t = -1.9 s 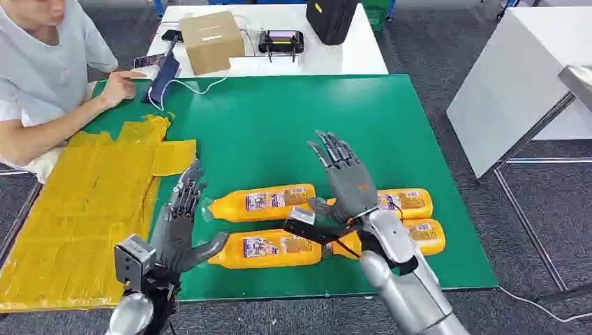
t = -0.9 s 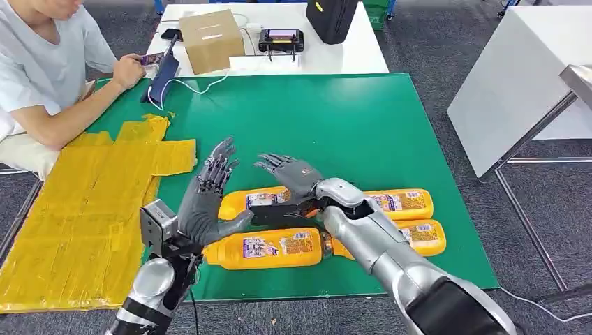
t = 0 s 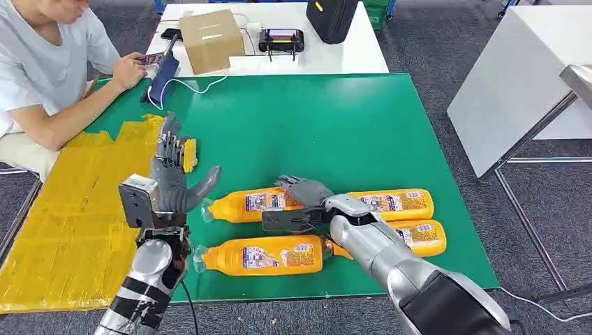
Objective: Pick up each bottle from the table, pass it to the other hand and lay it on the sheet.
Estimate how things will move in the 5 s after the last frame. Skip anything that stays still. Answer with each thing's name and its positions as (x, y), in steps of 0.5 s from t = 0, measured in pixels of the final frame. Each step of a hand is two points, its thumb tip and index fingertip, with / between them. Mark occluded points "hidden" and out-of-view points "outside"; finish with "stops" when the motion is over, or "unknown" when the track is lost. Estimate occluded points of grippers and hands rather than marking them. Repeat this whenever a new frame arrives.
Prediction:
orange detergent bottle: (261, 205) (261, 205) (262, 204) (281, 167) (300, 130) (277, 136) (250, 156) (218, 182) (202, 190) stops
left robot hand: (219, 167)/(172, 114) (216, 167)/(170, 113) (211, 167)/(164, 116) (212, 173)/(166, 121) (213, 178)/(168, 127) (230, 193)/(198, 134) (235, 201)/(209, 137) (231, 201)/(207, 140) (224, 200)/(203, 140) stops
right robot hand: (285, 217)/(276, 181) (287, 217)/(278, 183) (290, 217)/(286, 185) (304, 195)/(309, 161) (317, 173)/(331, 137) (294, 186)/(310, 145) (270, 205)/(283, 160) (251, 223)/(254, 175) (239, 230)/(239, 180) stops

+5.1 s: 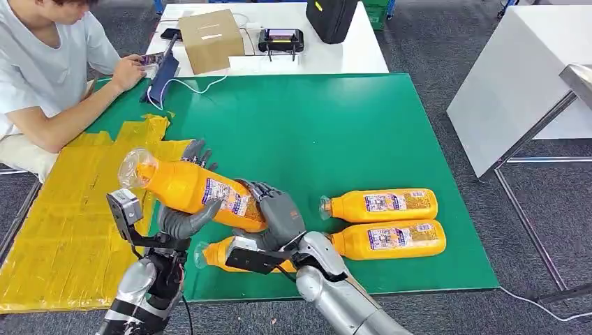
orange detergent bottle: (198, 190) (203, 181) (190, 177) (173, 177) (143, 190) (141, 204) (143, 211) stops
left robot hand: (220, 201)/(200, 140) (212, 186)/(194, 143) (205, 177)/(182, 138) (196, 173)/(173, 139) (181, 189)/(173, 160) (179, 209)/(178, 180) (185, 209)/(174, 173) (192, 205)/(166, 161) (189, 200)/(145, 152) (185, 195)/(123, 143) (184, 194)/(115, 140)
right robot hand: (234, 230)/(235, 180) (242, 224)/(244, 171) (246, 220)/(263, 152) (252, 218)/(281, 136) (261, 225)/(294, 130) (260, 229)/(294, 129) (255, 247)/(271, 152) (249, 268)/(242, 182) (260, 273)/(249, 201) (272, 278)/(256, 219) (278, 280)/(261, 227)

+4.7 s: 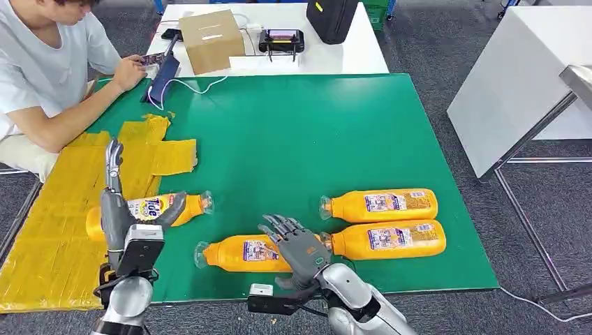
orange detergent bottle: (145, 214) (145, 214) (146, 214) (147, 214) (147, 214) (146, 214) (145, 215) (145, 215) (148, 202) (146, 157) (161, 94)
orange detergent bottle: (263, 254) (263, 254) (263, 248) (264, 238) (269, 224) (281, 202) (293, 182) (304, 169) (272, 180) (219, 201) (210, 200)
left robot hand: (183, 193)/(115, 140) (184, 194)/(115, 140) (189, 194)/(121, 138) (198, 194)/(132, 136) (204, 194)/(138, 136) (205, 195)/(140, 137) (210, 199)/(151, 141) (226, 215)/(205, 154) (234, 218)/(227, 158) (234, 212)/(223, 155) (226, 210)/(216, 154)
right robot hand: (277, 280)/(259, 227) (279, 280)/(262, 227) (281, 274)/(265, 223) (283, 264)/(268, 218) (288, 251)/(278, 208) (296, 234)/(297, 190) (304, 218)/(315, 174) (308, 209)/(328, 163) (283, 221)/(298, 171) (245, 241)/(248, 187) (236, 241)/(238, 189)
human hand: (135, 61)/(145, 59) (135, 61)/(145, 59) (133, 59)/(142, 55) (130, 55)/(136, 48) (130, 55)/(136, 47) (133, 61)/(143, 55) (133, 64)/(145, 58) (124, 55)/(131, 42) (121, 100)/(123, 105) (124, 137)/(126, 171) (151, 104)/(176, 119)

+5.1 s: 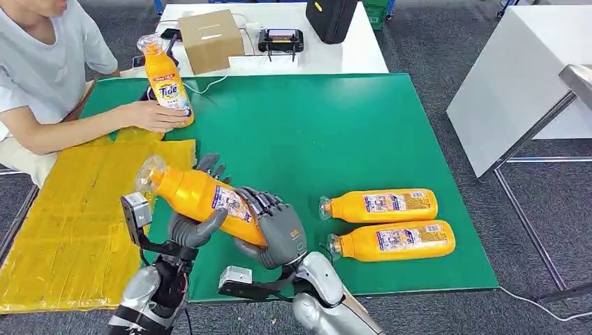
orange detergent bottle: (208, 200) (208, 202) (210, 201) (205, 196) (175, 184) (164, 191) (153, 198) (145, 201) (142, 198) stops
left robot hand: (225, 210)/(215, 155) (223, 208)/(216, 170) (224, 206)/(215, 168) (222, 202)/(209, 164) (205, 193)/(185, 155) (193, 201)/(180, 165) (181, 208)/(176, 176) (174, 213)/(172, 180) (174, 215)/(171, 174) (174, 217)/(169, 167) (177, 215)/(168, 164)
right robot hand: (235, 242)/(236, 189) (233, 242)/(234, 191) (231, 247)/(248, 180) (239, 246)/(273, 167) (280, 228)/(327, 146) (289, 224)/(338, 142) (297, 220)/(349, 137) (302, 218)/(355, 135) (301, 219)/(353, 137) stops
human hand: (157, 103)/(186, 112) (154, 89)/(167, 106) (143, 76)/(154, 80) (133, 65)/(143, 59) (131, 61)/(140, 57) (132, 62)/(141, 57) (133, 63)/(142, 58) (123, 56)/(132, 50) (99, 37)/(107, 30) (74, 18)/(81, 9) (46, 16)/(53, 5)

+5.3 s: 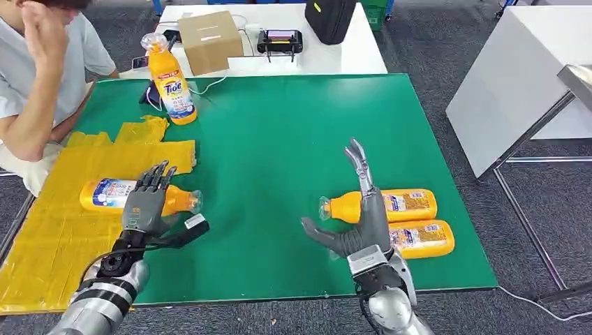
orange detergent bottle: (138, 197) (142, 197) (147, 122) (126, 94) (151, 97) (161, 96) stops
orange detergent bottle: (382, 205) (382, 205) (382, 205) (383, 195) (387, 182) (389, 185) (389, 185) (388, 185) (375, 150) (385, 129) (367, 143)
left robot hand: (179, 214)/(166, 162) (200, 203)/(149, 144) (196, 217)/(142, 144) (200, 212)/(145, 139) (208, 208)/(156, 137) (216, 207)/(166, 136) (222, 206)/(175, 136) (223, 205)/(177, 137) (235, 217)/(198, 144) (238, 226)/(212, 150) (240, 228)/(217, 149)
right robot hand: (302, 220)/(353, 140) (367, 220)/(365, 165) (410, 217)/(399, 166) (404, 209)/(393, 161) (399, 209)/(386, 167) (399, 209)/(389, 172) (401, 208)/(396, 173) (401, 208)/(398, 173) (378, 183)/(395, 144) (370, 168)/(411, 130) (351, 182)/(392, 146)
human hand: (30, 14)/(35, 3) (130, 167)/(125, 203) (125, 108)/(151, 140) (118, 101)/(153, 107) (137, 99)/(169, 116) (137, 83)/(160, 91) (109, 39)/(119, 37) (121, 56)/(127, 59) (125, 62)/(131, 67) stops

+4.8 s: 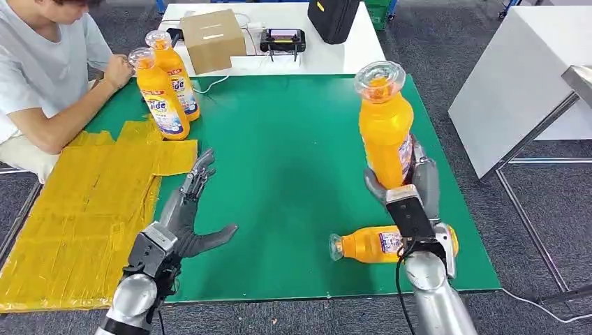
orange detergent bottle: (388, 131) (337, 159) (287, 187) (247, 209) (247, 209) (248, 208) (208, 188) (159, 185) (152, 187) (146, 190) (141, 192)
left robot hand: (236, 227)/(211, 149) (246, 229)/(226, 148) (257, 231)/(241, 147) (266, 233)/(254, 150) (267, 232)/(259, 166) (268, 230)/(264, 183) (215, 209)/(214, 161) (185, 192)/(191, 158) (185, 202)/(187, 161) (185, 211)/(182, 164) (185, 218)/(179, 166)
right robot hand: (366, 171)/(413, 137) (327, 199)/(360, 158) (288, 226)/(308, 180) (257, 248)/(267, 197) (257, 248)/(267, 197) (257, 248)/(268, 197) (276, 234)/(306, 148) (286, 237)/(320, 139) (290, 233)/(325, 137) (294, 229)/(329, 136) (298, 226)/(333, 135)

